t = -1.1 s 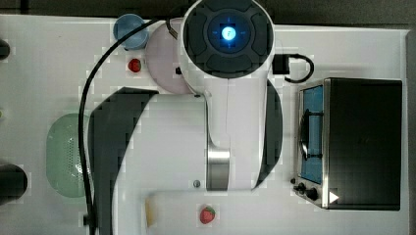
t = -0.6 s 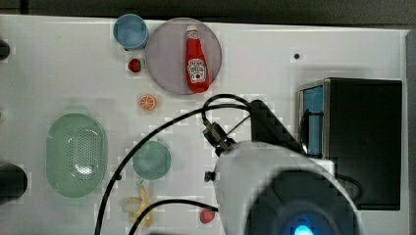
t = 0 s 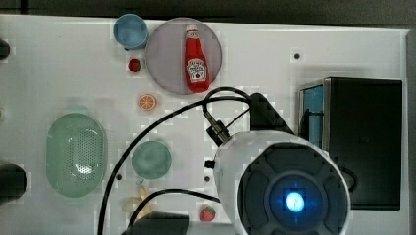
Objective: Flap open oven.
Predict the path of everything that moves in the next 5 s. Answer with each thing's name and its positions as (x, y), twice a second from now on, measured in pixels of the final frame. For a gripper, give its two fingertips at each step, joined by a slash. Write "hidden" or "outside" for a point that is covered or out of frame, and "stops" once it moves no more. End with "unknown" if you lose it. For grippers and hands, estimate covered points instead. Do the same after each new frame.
blue toaster oven door: (311, 134) (311, 134) (311, 134) (311, 134) (311, 134) (311, 134) (311, 134) (309, 134) (298, 134) (284, 133) (280, 133)
gripper: (240, 164)/(227, 147) (255, 155)/(243, 145) (297, 143)/(283, 139) (332, 144)/(320, 141) (336, 138)/(325, 136) (323, 140)/(313, 139) (325, 139)/(313, 139) (316, 136)/(305, 136) (294, 132)/(284, 132) (260, 134)/(251, 135) (253, 139)/(246, 140)

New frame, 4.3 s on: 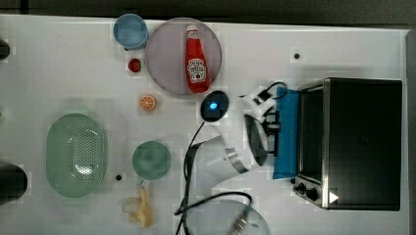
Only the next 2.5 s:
blue toaster oven door: (285, 133) (281, 133) (277, 133) stops
gripper: (270, 132)/(260, 132) (253, 137)/(245, 138) (252, 136)/(244, 136) (243, 127)/(234, 125) (222, 115)/(213, 109) (220, 98)/(209, 87)

